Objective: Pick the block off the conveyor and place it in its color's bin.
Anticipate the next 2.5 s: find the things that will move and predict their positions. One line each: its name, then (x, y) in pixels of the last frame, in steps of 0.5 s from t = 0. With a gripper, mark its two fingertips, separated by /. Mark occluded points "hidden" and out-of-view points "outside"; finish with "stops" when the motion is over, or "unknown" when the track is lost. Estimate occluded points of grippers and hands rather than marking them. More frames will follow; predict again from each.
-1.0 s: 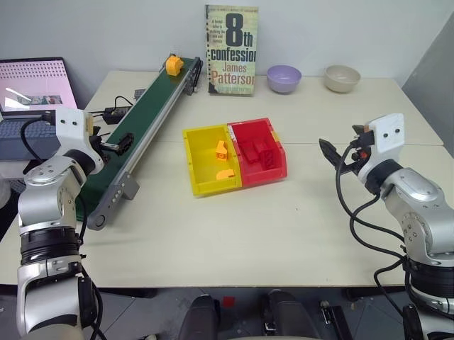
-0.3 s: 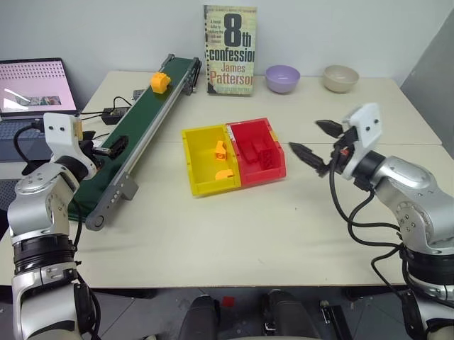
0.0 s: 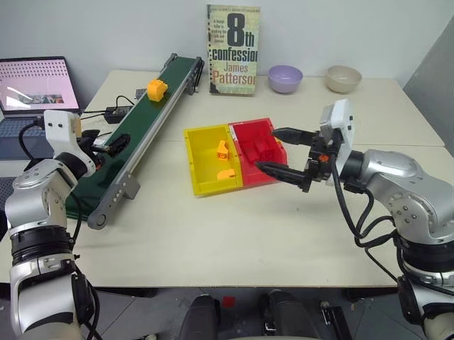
orange toy block: (157, 90) (145, 105) (131, 122) (115, 143) (113, 136) (147, 120)
left gripper: (128, 135)/(99, 131) (126, 137)/(96, 132) (128, 139)/(99, 132) (130, 143)/(104, 137) (131, 134)/(105, 129) (165, 115)/(141, 112)
right gripper: (255, 164)/(272, 132) (248, 170)/(260, 135) (246, 169)/(260, 134) (246, 182)/(257, 144) (252, 179)/(263, 143) (259, 176)/(275, 144)

